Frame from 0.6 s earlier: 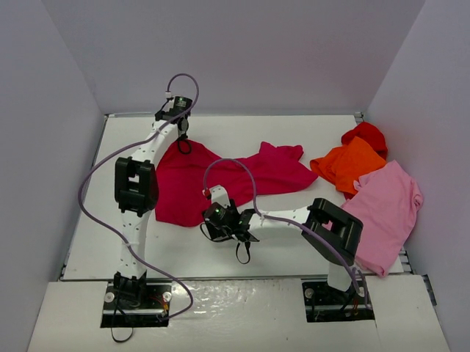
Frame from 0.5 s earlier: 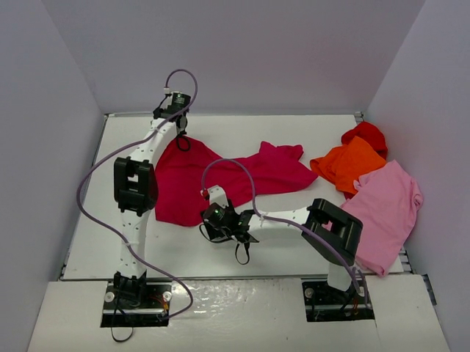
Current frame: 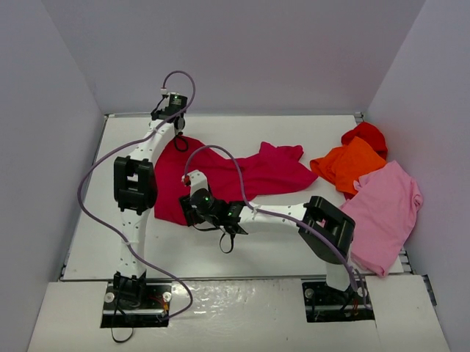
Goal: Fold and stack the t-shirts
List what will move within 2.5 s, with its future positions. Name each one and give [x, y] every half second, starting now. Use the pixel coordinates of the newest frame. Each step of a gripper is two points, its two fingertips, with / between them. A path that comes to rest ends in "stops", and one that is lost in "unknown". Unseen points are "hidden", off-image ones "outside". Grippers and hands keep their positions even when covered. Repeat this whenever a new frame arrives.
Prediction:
robot's left gripper: [166, 133]/[166, 133] [148, 145]/[169, 144] [176, 153]/[180, 152] [183, 164]/[183, 164] [184, 168]/[184, 168] [184, 168]/[184, 168]
robot's right gripper: [185, 214]/[197, 207] [192, 224]/[204, 218] [190, 224]/[201, 217] [177, 220]/[187, 212] [176, 209]/[185, 204] [178, 209]/[184, 205]

